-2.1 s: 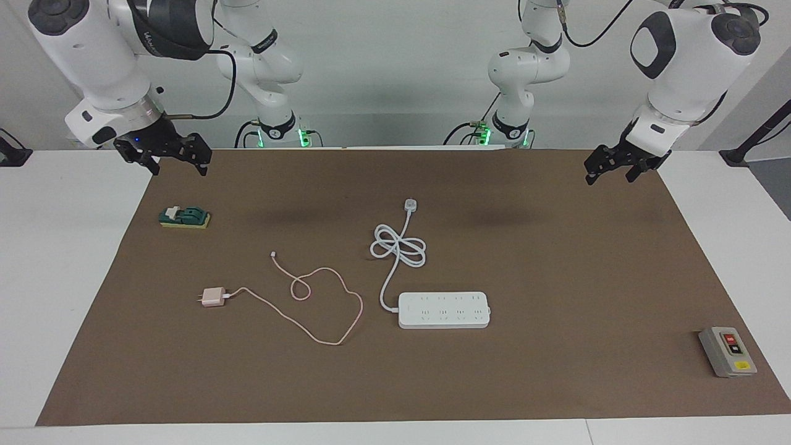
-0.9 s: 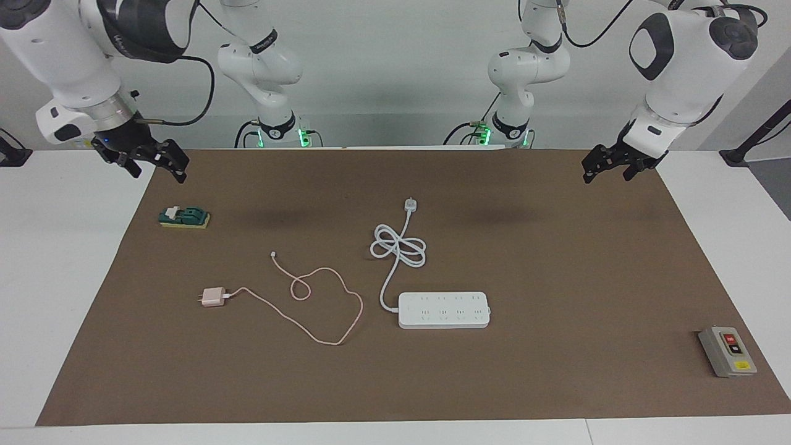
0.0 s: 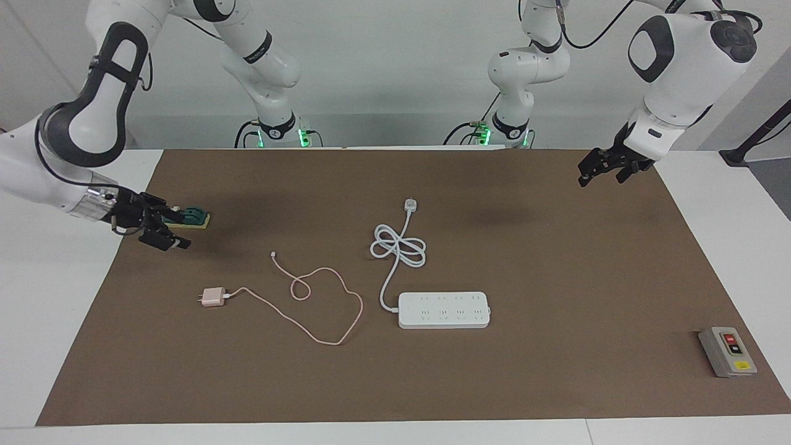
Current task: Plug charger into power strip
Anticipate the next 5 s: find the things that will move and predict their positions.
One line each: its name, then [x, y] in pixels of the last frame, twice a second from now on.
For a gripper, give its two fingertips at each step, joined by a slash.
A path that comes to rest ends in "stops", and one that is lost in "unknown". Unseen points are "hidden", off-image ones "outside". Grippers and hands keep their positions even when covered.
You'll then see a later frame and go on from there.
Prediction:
pink charger with cable: [214, 297] [214, 297] [214, 297] [214, 297] [214, 297] [214, 297] [214, 296] [217, 295] [245, 288] [313, 274] [391, 263]
robot's left gripper: [583, 183]/[618, 180] [581, 188]/[616, 184] [580, 191]/[614, 188] [577, 195]/[611, 192] [566, 202]/[597, 200] [556, 202]/[588, 201] [539, 198]/[572, 199] [524, 202]/[554, 204] [523, 212]/[544, 225] [504, 215]/[514, 234] [494, 210]/[499, 235]
robot's right gripper: [183, 222]/[189, 246] [197, 251]/[199, 277] [205, 261]/[208, 288] [206, 270]/[209, 297] [205, 279]/[207, 307] [207, 286]/[208, 308] [211, 287]/[211, 310] [217, 291]/[217, 306] [241, 286]/[241, 304] [312, 266]/[313, 286] [393, 258]/[396, 277]

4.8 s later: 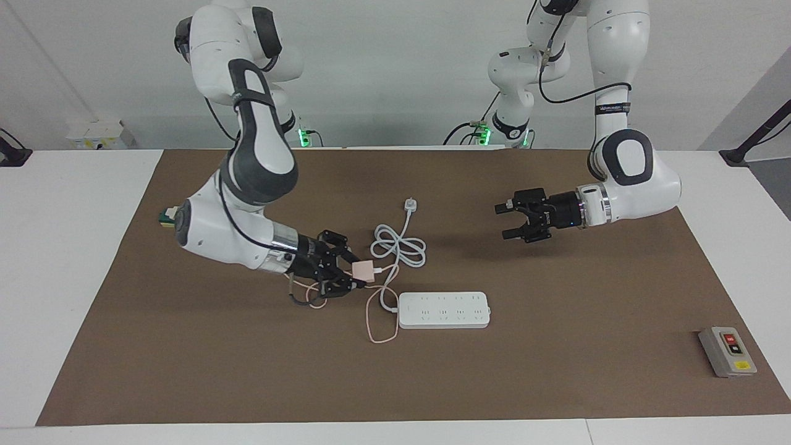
pink charger with cable: [362, 269] [431, 254] [448, 248] [456, 245] stops
robot's left gripper: [498, 212]/[505, 235] [484, 214]/[486, 239] [478, 225]/[478, 248] [461, 227]/[462, 249] [455, 227]/[457, 249] [454, 229]/[454, 250] [455, 233]/[454, 251] [460, 237]/[458, 251] [458, 239]/[456, 251] stops
robot's right gripper: [359, 264]/[361, 283] [429, 248]/[433, 267] [449, 238]/[453, 256] stops

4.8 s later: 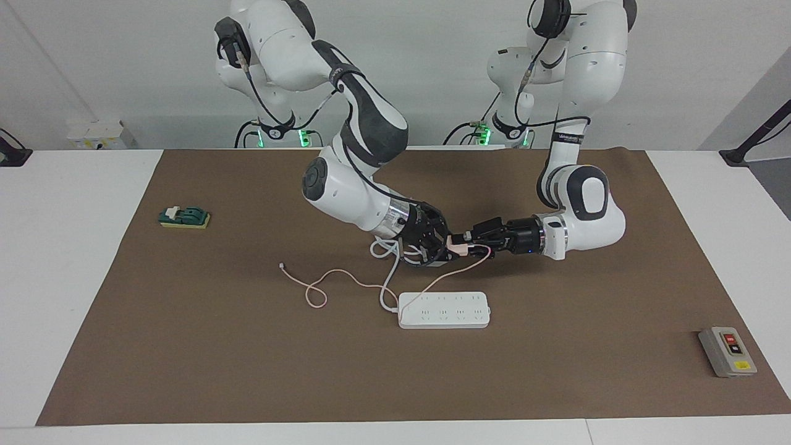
pink charger with cable: [459, 246] [460, 246] [462, 246] [490, 249] [509, 259] [516, 273] [507, 287] [494, 297] [482, 295] stops
robot's left gripper: [455, 242]/[453, 248] [453, 240]/[452, 246] [460, 241]/[460, 247] [488, 245]/[491, 252] [510, 249]/[517, 256] [509, 268]/[516, 277] [509, 280]/[516, 291] [494, 294]/[498, 305] [483, 292]/[486, 303] stops
robot's right gripper: [451, 238]/[455, 257] [449, 232]/[454, 261] [436, 234]/[441, 270] [389, 241]/[388, 280] [340, 232]/[343, 267] [288, 230]/[310, 251] [227, 226]/[267, 230] [186, 210]/[230, 205] [178, 184]/[222, 180] [173, 177]/[217, 175] [171, 176]/[216, 174]

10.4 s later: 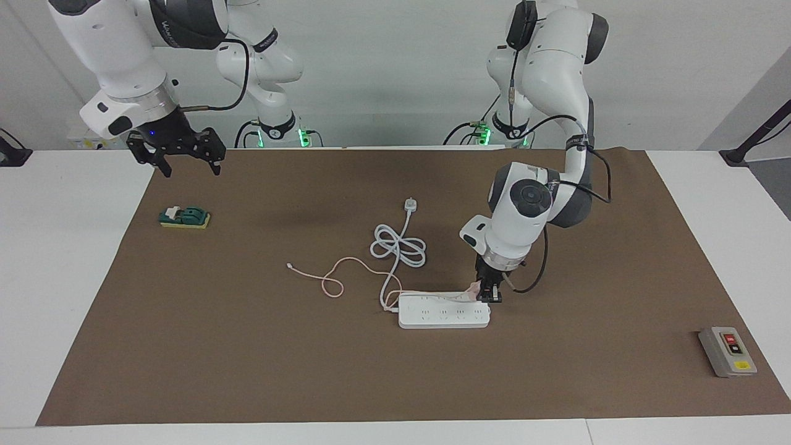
robot's left gripper: [479, 289]/[481, 298] [478, 290]/[480, 300] [478, 291]/[480, 301] [478, 291]/[480, 301] [478, 291]/[480, 302] [477, 286]/[484, 318] [483, 278]/[492, 312] [499, 252]/[510, 286] [537, 226]/[555, 260] [568, 213]/[600, 243] [574, 209]/[616, 229]

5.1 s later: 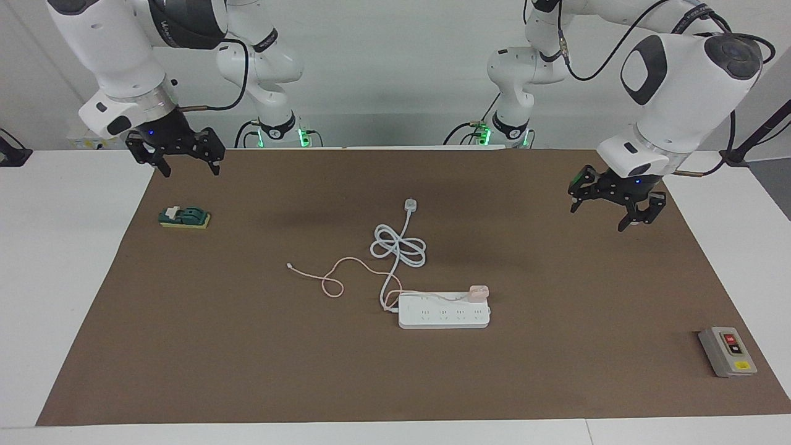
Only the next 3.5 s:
robot's left gripper: [576, 210]/[619, 226] [603, 204]/[646, 206] [611, 188]/[653, 188] [604, 171]/[645, 171] [596, 158]/[637, 159] [589, 162]/[630, 163] [578, 175]/[618, 177] [583, 179]/[623, 180]

